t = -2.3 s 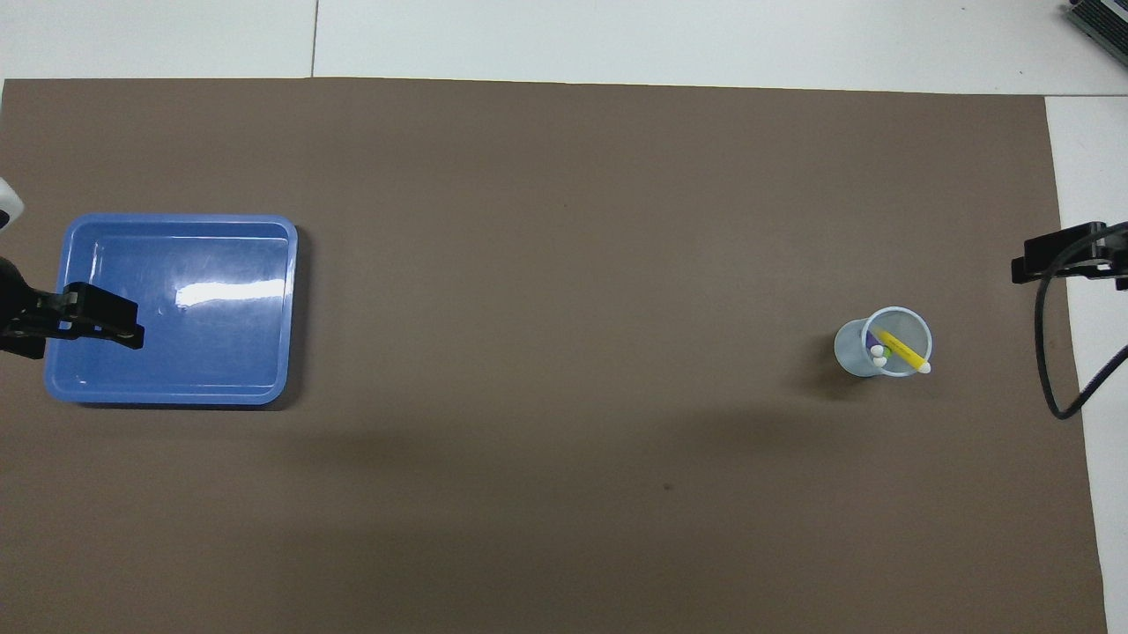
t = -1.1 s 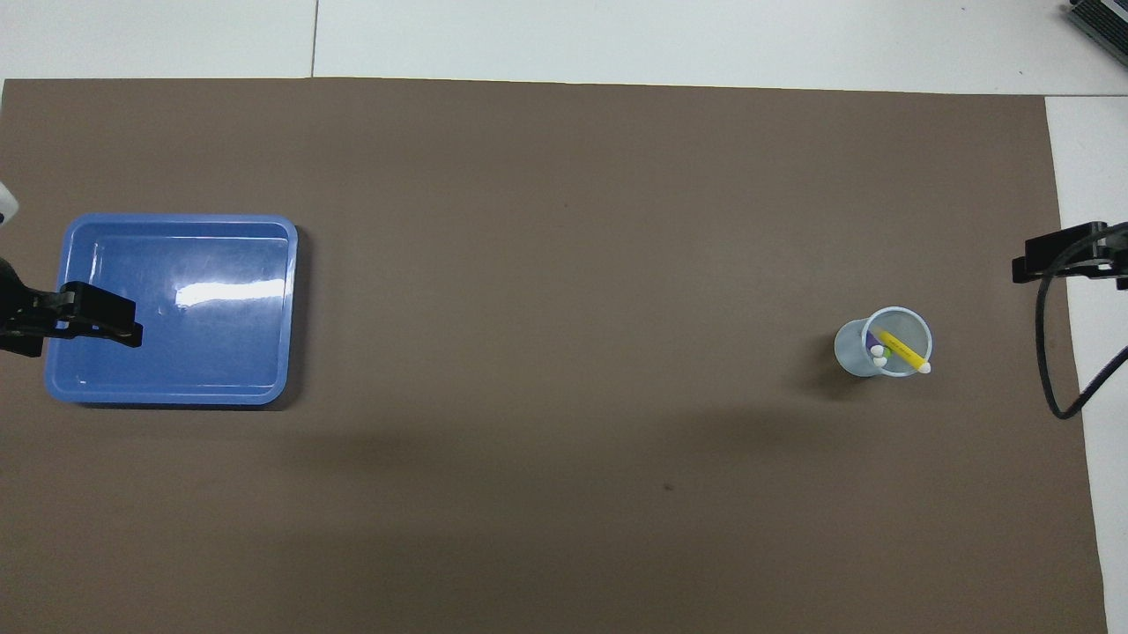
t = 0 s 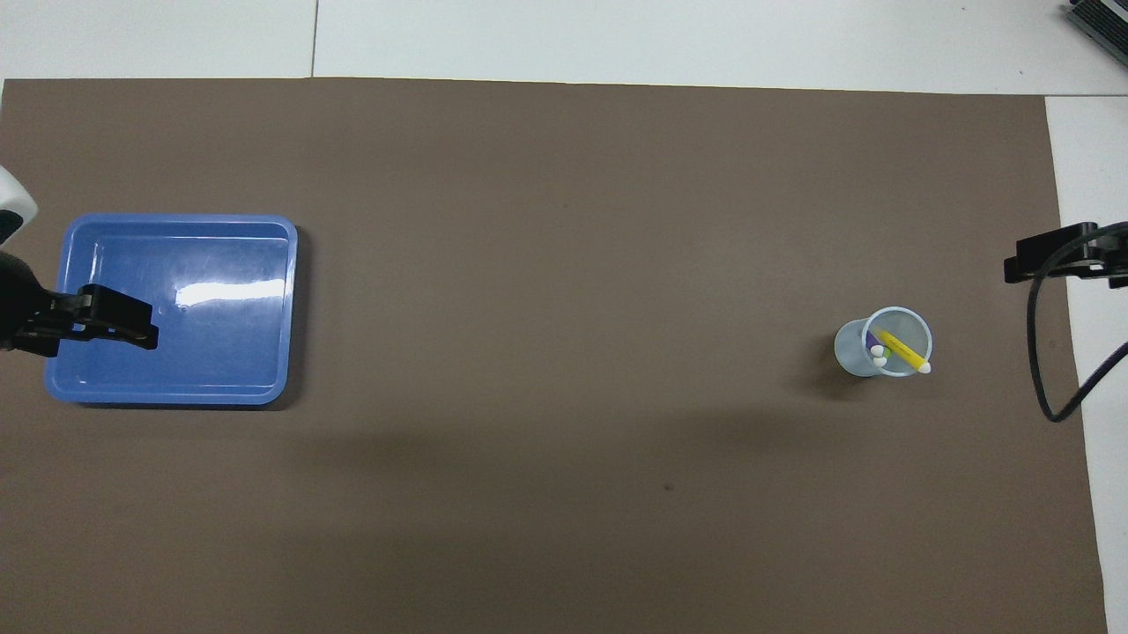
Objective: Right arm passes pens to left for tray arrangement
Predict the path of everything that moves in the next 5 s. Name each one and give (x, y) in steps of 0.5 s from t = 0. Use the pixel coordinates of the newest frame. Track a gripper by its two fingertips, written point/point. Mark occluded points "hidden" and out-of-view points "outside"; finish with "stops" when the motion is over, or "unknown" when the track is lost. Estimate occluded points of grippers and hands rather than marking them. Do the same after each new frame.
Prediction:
robot's left gripper: (146, 337)/(51, 345) (136, 339)/(40, 348) (136, 330)/(40, 362) (140, 332)/(46, 374) (194, 326)/(113, 383) (242, 310)/(174, 381) (242, 308)/(183, 382) (242, 317)/(187, 391) (246, 314)/(198, 391) (257, 306)/(222, 389) (276, 306)/(246, 390)
robot's right gripper: (1112, 276)/(1014, 271) (1084, 289)/(987, 288) (1049, 309)/(959, 308) (1013, 324)/(930, 322) (988, 323)/(910, 324) (982, 331)/(907, 335) (986, 341)/(913, 346) (974, 349)/(907, 355) (961, 354)/(896, 359) (950, 356)/(895, 360) (940, 359)/(897, 363)

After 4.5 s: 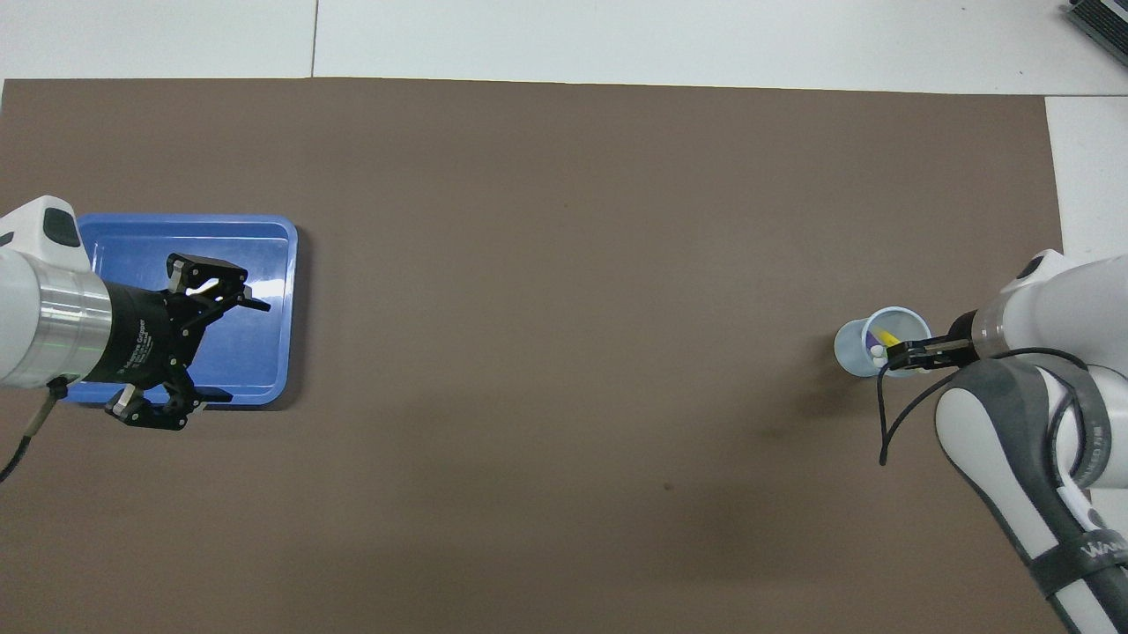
yellow pen: (899, 349) (899, 349) (899, 347) (901, 344) (907, 343) (919, 344) (939, 345) (944, 347) (906, 352) (847, 363) (785, 366)
robot's left gripper: (259, 305)/(224, 389) (279, 306)/(250, 391) (290, 317)/(261, 401) (288, 315)/(260, 399) (289, 316)/(261, 400) (295, 316)/(267, 401) (310, 314)/(281, 399) (313, 311)/(286, 396) (323, 300)/(308, 387) (336, 298)/(328, 386) (432, 332)/(417, 421)
robot's right gripper: (948, 356)/(896, 360) (939, 360)/(896, 364) (933, 361)/(906, 364) (929, 360)/(915, 362) (931, 360)/(917, 362) (948, 360)/(934, 361) (979, 361)/(963, 362) (985, 363)/(969, 364) (952, 371)/(937, 372) (899, 381)/(887, 381) (839, 384)/(829, 385)

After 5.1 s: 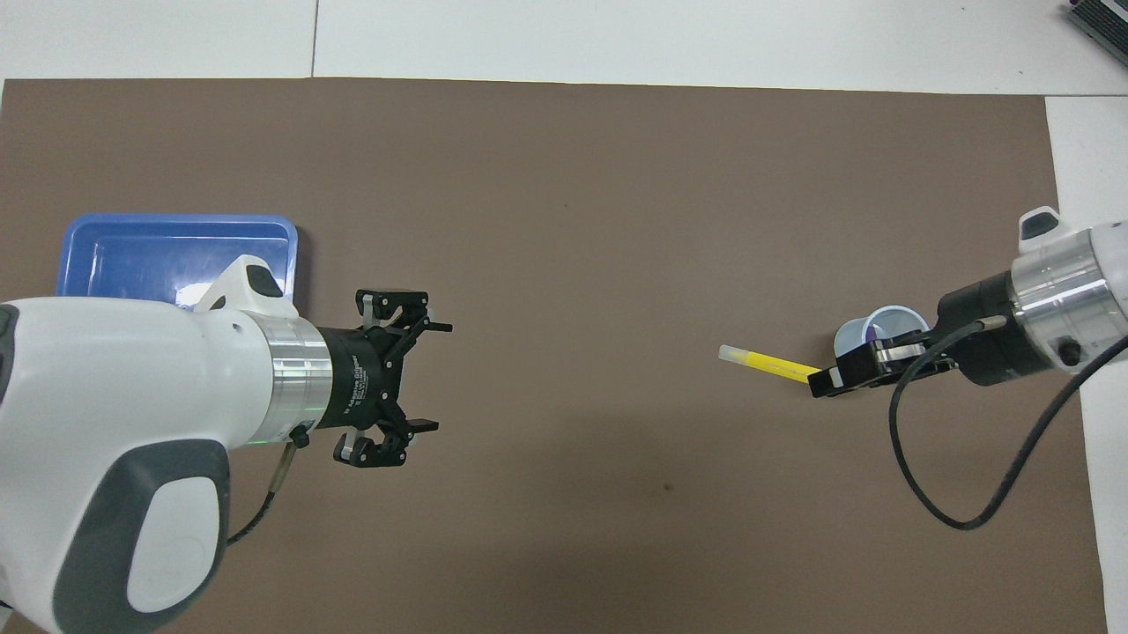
yellow pen: (774, 366) (707, 368) (649, 375) (639, 377) (617, 388) stops
robot's left gripper: (442, 327)/(430, 417) (531, 322)/(531, 412) (596, 349)/(601, 441) (628, 366)/(636, 456) (635, 344)/(647, 428) (642, 359)/(646, 444) (634, 364)/(636, 441) (625, 363)/(628, 429) (625, 373)/(626, 413) (610, 371)/(612, 401) (613, 381)/(613, 400)
robot's right gripper: (827, 386)/(816, 386) (766, 390)/(757, 392) (703, 400)/(694, 402) (693, 401)/(685, 403) (672, 413)/(663, 416) stops

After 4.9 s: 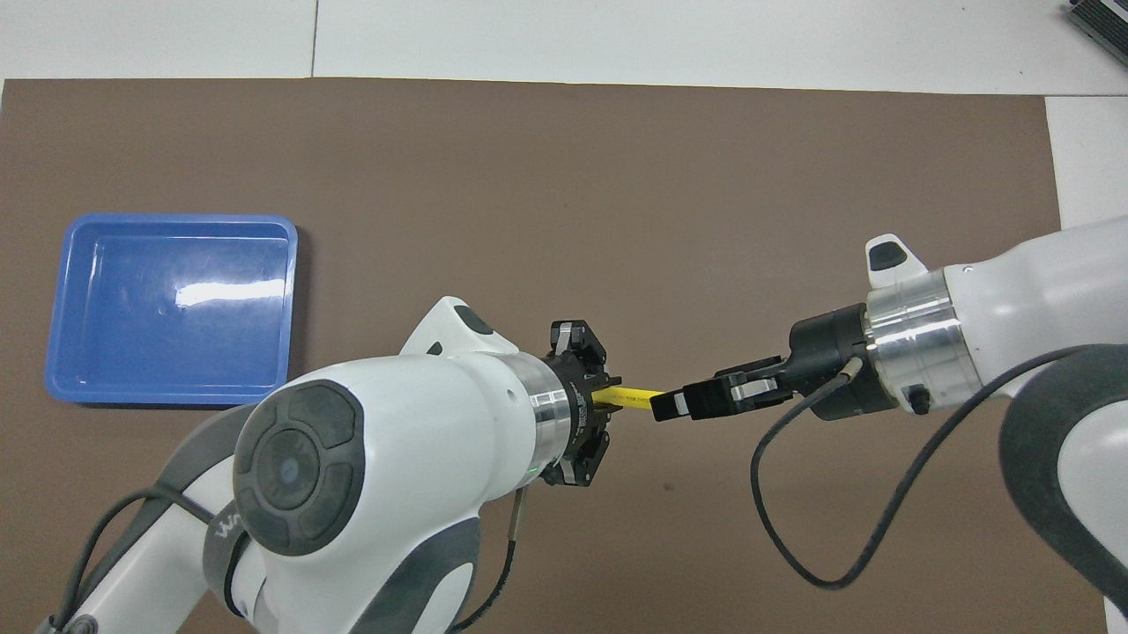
yellow pen: (613, 396) (613, 396) (601, 390) (568, 379) (412, 338) (251, 342) (147, 359) (135, 339) (189, 315) (221, 304) (228, 310)
robot's left gripper: (612, 378)/(612, 399) (613, 381)/(613, 400) (611, 379)/(612, 398) (557, 365)/(556, 384) (409, 321)/(405, 338) (226, 307)/(218, 322) (153, 345)/(139, 352) (147, 313)/(133, 317) (209, 295)/(196, 297) (237, 290)/(225, 291) (243, 300)/(230, 301)
robot's right gripper: (669, 409)/(660, 412) (670, 404)/(661, 407) (688, 395)/(653, 405) (710, 391)/(662, 406) (760, 381)/(704, 399) (809, 367)/(746, 390) (860, 357)/(792, 380) (884, 357)/(815, 380) (906, 357)/(838, 378) (917, 357)/(853, 376) (909, 349)/(849, 366)

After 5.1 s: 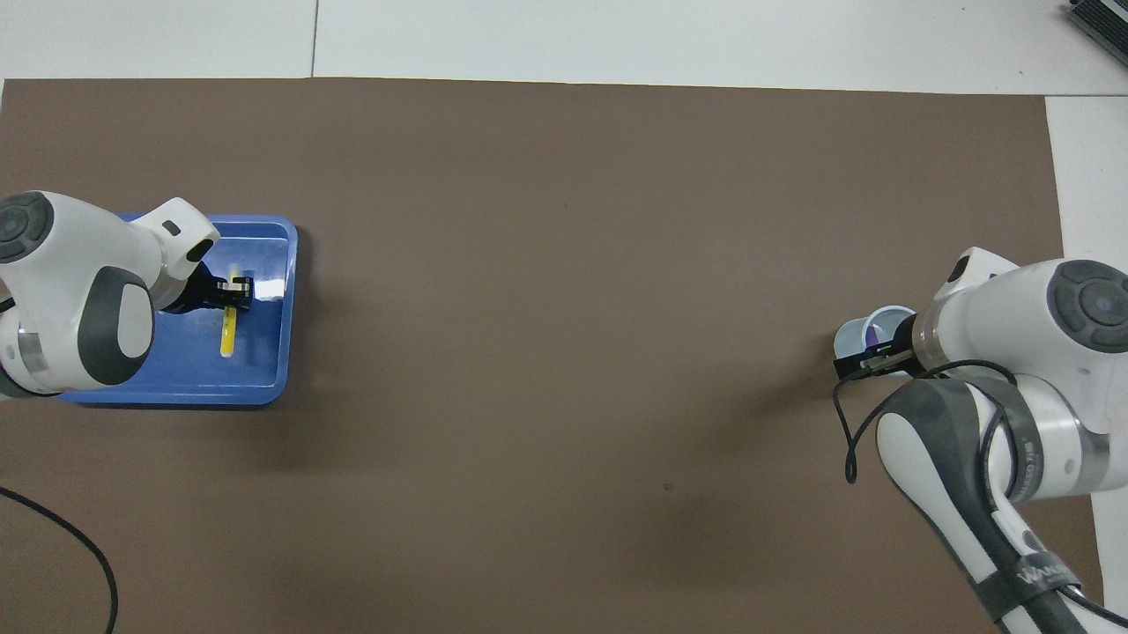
green pen: hidden hidden hidden hidden (878, 349) (880, 351) (885, 353) (900, 357) (916, 369) (918, 379) (870, 384)
purple pen: (872, 340) (872, 340) (873, 335) (874, 330) (874, 328) (874, 329) (876, 328) (883, 324) (891, 335) (897, 343) (897, 343)
robot's left gripper: (244, 300)/(230, 301) (250, 306)/(218, 308) (227, 292)/(192, 300) (240, 269)/(203, 296) (283, 265)/(244, 307) (306, 276)/(255, 339) (316, 306)/(260, 379) (329, 316)/(279, 393) (327, 312)/(282, 392) (328, 312)/(286, 392) (333, 316)/(292, 395)
robot's right gripper: (908, 349)/(848, 366) (891, 358)/(856, 368) (890, 360)/(862, 368) (891, 360)/(875, 365) (891, 360)/(876, 364) (894, 365)/(880, 369) (906, 367)/(892, 371) (929, 369)/(914, 374) (958, 380)/(942, 385) (961, 391)/(945, 396) (914, 398)/(900, 402)

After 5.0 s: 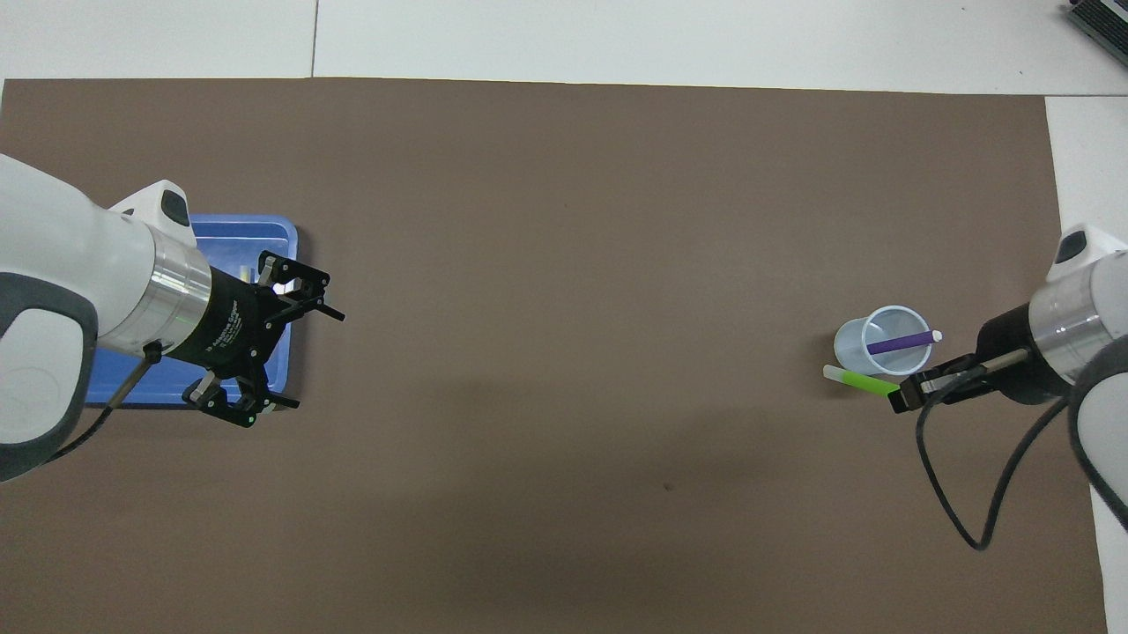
green pen: (867, 384) (809, 383) (763, 380) (725, 383) (684, 393) (663, 403) (661, 411) (661, 414) (661, 423) (661, 424) (642, 426)
robot's left gripper: (333, 316)/(292, 396) (376, 322)/(340, 403) (434, 318)/(410, 403) (525, 322)/(515, 412) (563, 314)/(568, 407) (622, 341)/(631, 432) (650, 365)/(659, 452) (662, 380)/(669, 459) (667, 402)/(670, 435) (668, 409)/(669, 428) (659, 408)/(660, 427)
robot's right gripper: (911, 398)/(898, 402) (859, 399)/(847, 402) (816, 400)/(806, 403) (784, 401)/(775, 404) (742, 414)/(734, 418) (719, 422)/(714, 427) (719, 429)/(714, 435) (720, 430)/(714, 436) (719, 430)/(713, 436) (719, 429)/(713, 435) (744, 400)/(721, 423)

